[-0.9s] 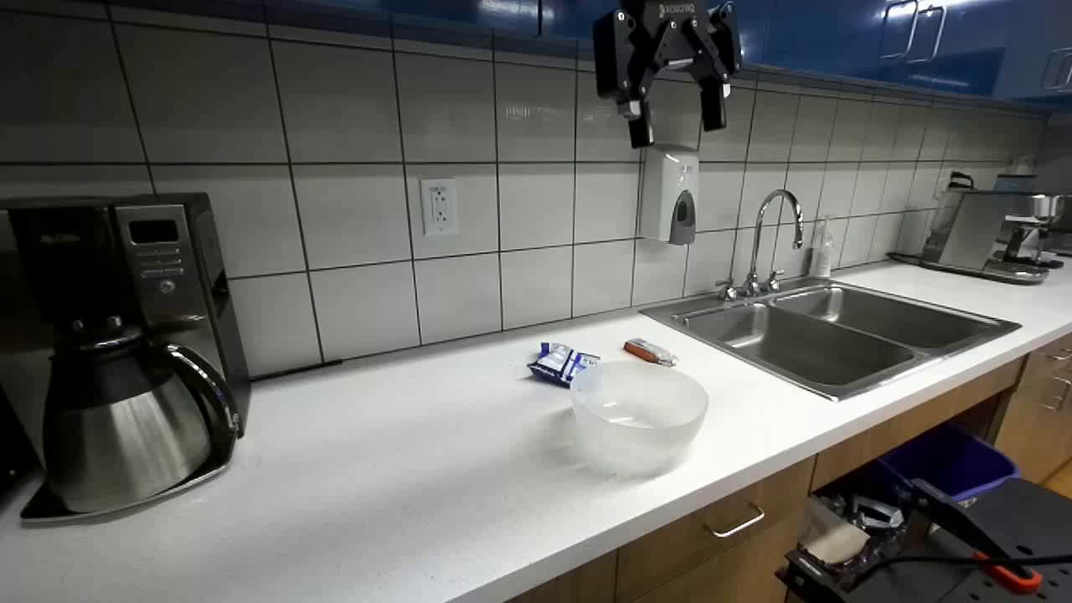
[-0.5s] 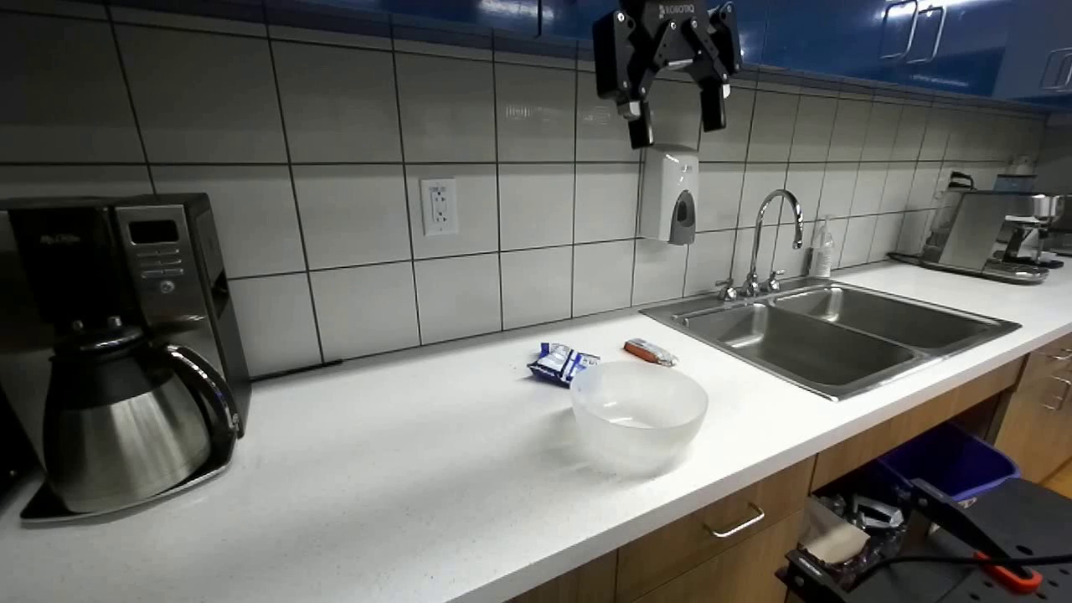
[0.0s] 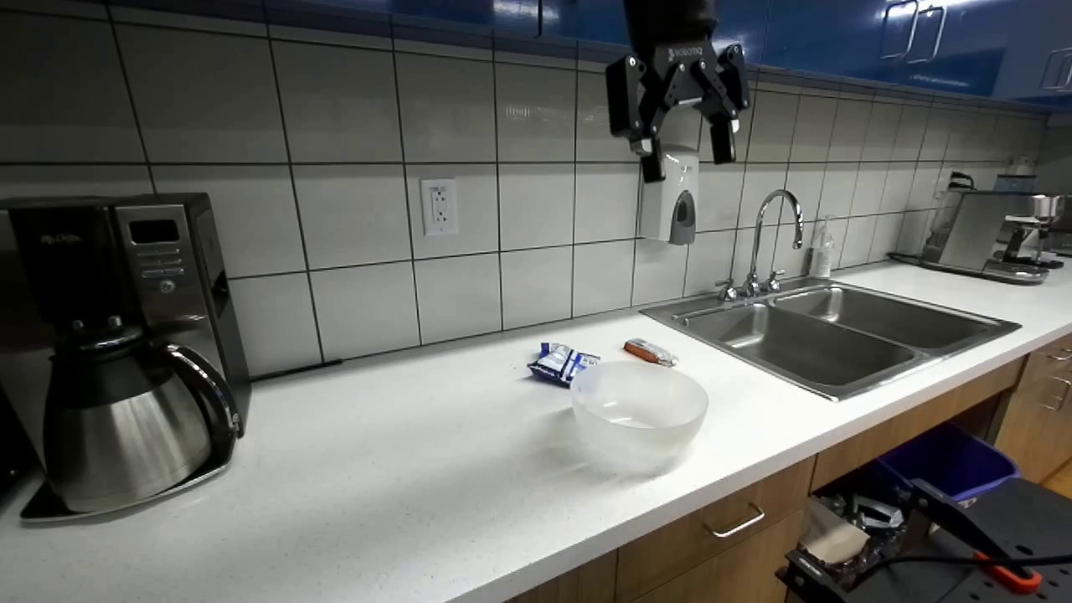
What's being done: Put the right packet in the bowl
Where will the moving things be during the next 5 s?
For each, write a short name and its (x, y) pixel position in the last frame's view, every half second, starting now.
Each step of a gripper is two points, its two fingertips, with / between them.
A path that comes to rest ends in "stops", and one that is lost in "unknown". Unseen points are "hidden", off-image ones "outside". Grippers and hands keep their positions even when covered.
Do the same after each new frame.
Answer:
gripper: (719, 162)/(658, 179) (747, 227)/(693, 242) (758, 249)/(719, 262) (740, 264)/(710, 276) (716, 282)/(689, 295) (700, 309)/(674, 322) (686, 328)/(661, 342) (670, 337)/(646, 351) (662, 343)/(637, 357) (660, 346)/(636, 360) (656, 349)/(645, 355)

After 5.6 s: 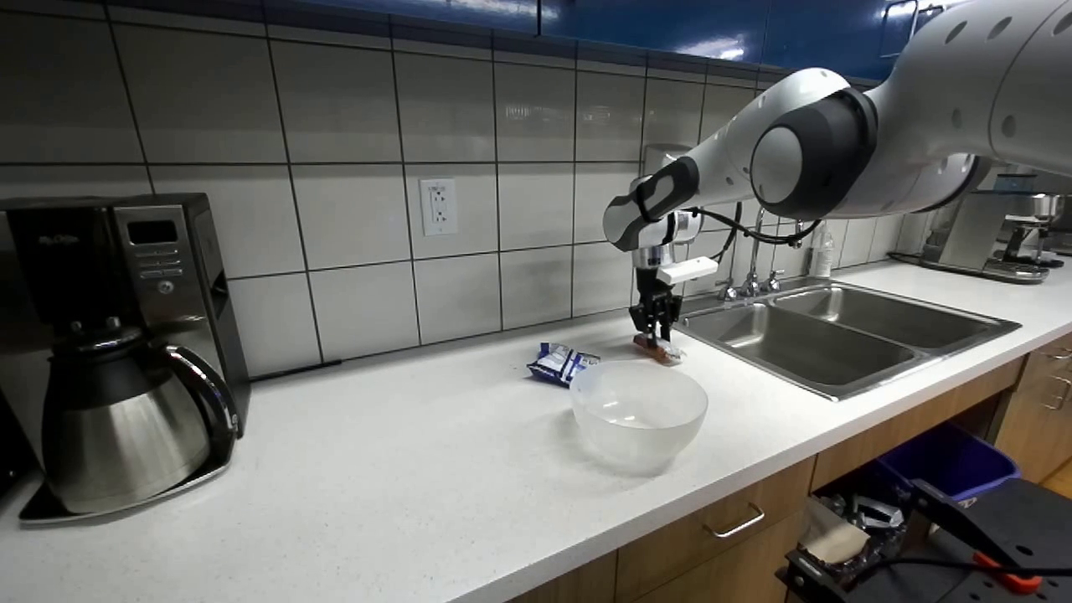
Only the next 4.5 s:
orange and silver snack packet: (658, 347) (644, 320) (629, 301) (616, 310) (624, 333) (637, 357) (663, 375) (667, 385) (655, 401) (640, 419)
gripper: (666, 343)/(655, 348) (657, 308)/(645, 312) (635, 297)/(622, 301) (625, 307)/(611, 311) (633, 330)/(618, 335) (642, 352)/(626, 358) (673, 366)/(655, 375) (678, 379)/(660, 388) (665, 384)/(645, 392) (667, 375)/(624, 391)

